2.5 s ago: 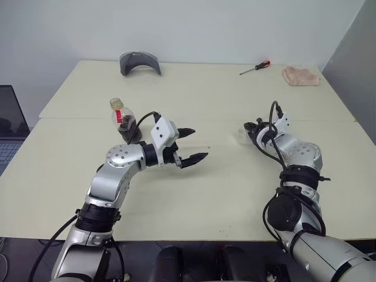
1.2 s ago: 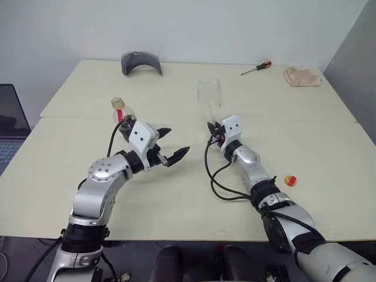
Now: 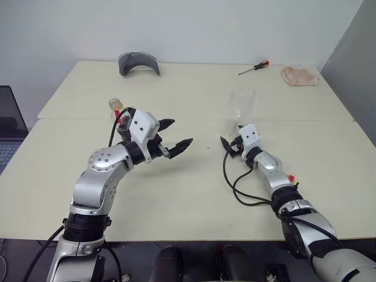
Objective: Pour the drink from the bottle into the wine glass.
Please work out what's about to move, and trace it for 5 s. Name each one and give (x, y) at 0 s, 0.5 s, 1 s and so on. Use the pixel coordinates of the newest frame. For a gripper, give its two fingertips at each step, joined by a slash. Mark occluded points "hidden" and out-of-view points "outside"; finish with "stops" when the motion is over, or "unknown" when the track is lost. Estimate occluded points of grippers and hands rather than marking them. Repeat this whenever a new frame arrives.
plastic drink bottle with red label: (126, 122) (126, 122) (126, 122) (126, 122) (126, 122) (126, 122) (126, 122) (127, 121) (132, 118) (146, 106) (195, 80)
left gripper: (175, 120)/(193, 139) (179, 120)/(197, 139) (184, 115)/(201, 136) (178, 116)/(198, 134) (152, 123)/(179, 134) (117, 132)/(149, 134) (111, 128)/(142, 130) (110, 121)/(139, 123) (118, 114)/(141, 116) (134, 102)/(154, 106) (187, 77)/(202, 88)
right gripper: (220, 136)/(239, 125) (220, 137)/(239, 126) (228, 142)/(247, 131) (229, 150)/(249, 136) (226, 154)/(246, 137) (217, 165)/(233, 143) (213, 171)/(228, 147) (209, 171)/(223, 145) (212, 167)/(227, 142) (220, 155)/(239, 135) (236, 128)/(262, 116)

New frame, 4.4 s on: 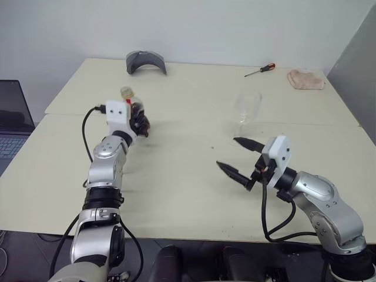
plastic drink bottle with red label: (135, 112) (192, 81) (210, 78) (223, 71) (228, 69) (227, 70) (227, 68) (227, 66) (227, 64) (227, 62) (226, 60)
left gripper: (122, 108)/(143, 110) (183, 79)/(199, 88) (204, 72)/(213, 88) (218, 63)/(223, 81) (223, 61)/(226, 79) (224, 61)/(223, 79) (225, 60)/(222, 77) (226, 58)/(221, 75) (227, 56)/(220, 73) (228, 54)/(220, 71) (228, 52)/(219, 69)
right gripper: (216, 161)/(233, 139) (237, 130)/(262, 119) (233, 116)/(260, 107) (235, 114)/(262, 106) (235, 113)/(262, 106) (235, 115)/(262, 108) (235, 115)/(262, 108) (236, 116)/(263, 109) (235, 115)/(262, 108) stops

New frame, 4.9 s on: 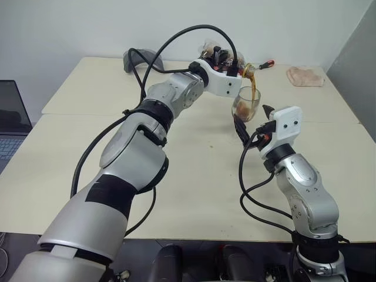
plastic drink bottle with red label: (227, 61) (225, 60) (222, 60) (222, 60) (222, 60) (222, 60) (226, 53) (182, 83) (137, 113) (137, 119) (137, 121)
left gripper: (228, 52)/(219, 69) (226, 52)/(217, 69) (224, 52)/(215, 68) (224, 52)/(214, 68) (224, 52)/(214, 68) (224, 52)/(215, 69) (222, 45)/(223, 63) (173, 77)/(184, 88) (124, 109)/(145, 112) (122, 116)/(151, 118) (105, 132)/(137, 134)
right gripper: (233, 113)/(262, 105) (233, 113)/(262, 105) (233, 113)/(261, 105) (233, 113)/(261, 106) (233, 114)/(261, 106) (233, 114)/(261, 106) (232, 114)/(260, 106) (213, 136)/(235, 120) (193, 158)/(210, 133) (190, 159)/(205, 134) (217, 151)/(236, 133)

